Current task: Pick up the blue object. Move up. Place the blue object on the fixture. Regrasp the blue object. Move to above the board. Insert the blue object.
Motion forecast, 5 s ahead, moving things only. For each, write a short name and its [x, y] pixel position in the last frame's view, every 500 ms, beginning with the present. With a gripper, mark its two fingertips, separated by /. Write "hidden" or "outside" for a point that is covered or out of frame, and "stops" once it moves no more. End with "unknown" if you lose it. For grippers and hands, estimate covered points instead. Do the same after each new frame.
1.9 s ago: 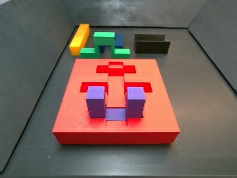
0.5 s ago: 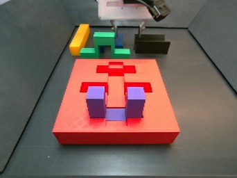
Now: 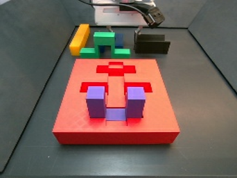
blue U-shaped block: [110, 41] [110, 41] [110, 41] [109, 41] [109, 41] [109, 41] [107, 41] [108, 40] [109, 40] [109, 35] [110, 29]
gripper: [135, 41]/[114, 42] [133, 41]/[112, 42] [129, 44]/[107, 44] [128, 49]/[106, 49] [127, 49]/[105, 49] [127, 49]/[105, 49] [122, 49]/[112, 49] [122, 49]/[112, 49] [123, 49]/[114, 49] [123, 41]/[113, 41] [123, 37]/[113, 37]

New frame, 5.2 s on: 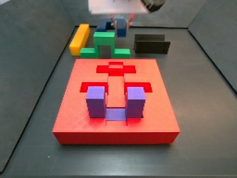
blue U-shaped block: [111, 28] [125, 10] [134, 10] [141, 16] [148, 22] [152, 28] [156, 35] stops
gripper: [126, 34]/[116, 34] [142, 13]/[131, 13] [152, 10]/[140, 10] [159, 14]/[147, 15] [165, 19]/[153, 20] [170, 27]/[158, 28] [174, 35]/[163, 36] [174, 36]/[163, 36] [185, 31]/[161, 34] [187, 27]/[162, 30] [191, 21]/[165, 25]

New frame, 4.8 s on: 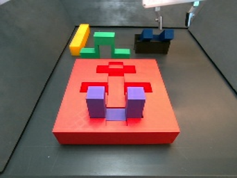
gripper: [187, 25]/[162, 29] [194, 17]/[168, 20] [195, 17]/[169, 17] [193, 22]/[167, 22] [186, 32]/[161, 33] [181, 33]/[158, 35] [179, 34]/[157, 36] [178, 36]/[156, 38] [173, 35]/[163, 36] stops

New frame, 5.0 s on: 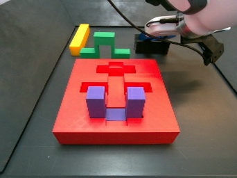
blue U-shaped block: [157, 35] hidden hidden hidden hidden hidden hidden [122, 1] [129, 19] [127, 36] [124, 49]
gripper: [173, 34]/[163, 35] [181, 8]/[169, 8] outside outside outside outside outside outside [154, 10]/[136, 11] [150, 35]/[134, 36] [147, 41]/[131, 43]

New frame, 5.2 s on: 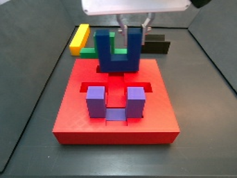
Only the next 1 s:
blue U-shaped block: [119, 50] [116, 52] [115, 56]
gripper: [142, 42]/[126, 43] [138, 44]/[123, 45] [137, 49]/[121, 50]

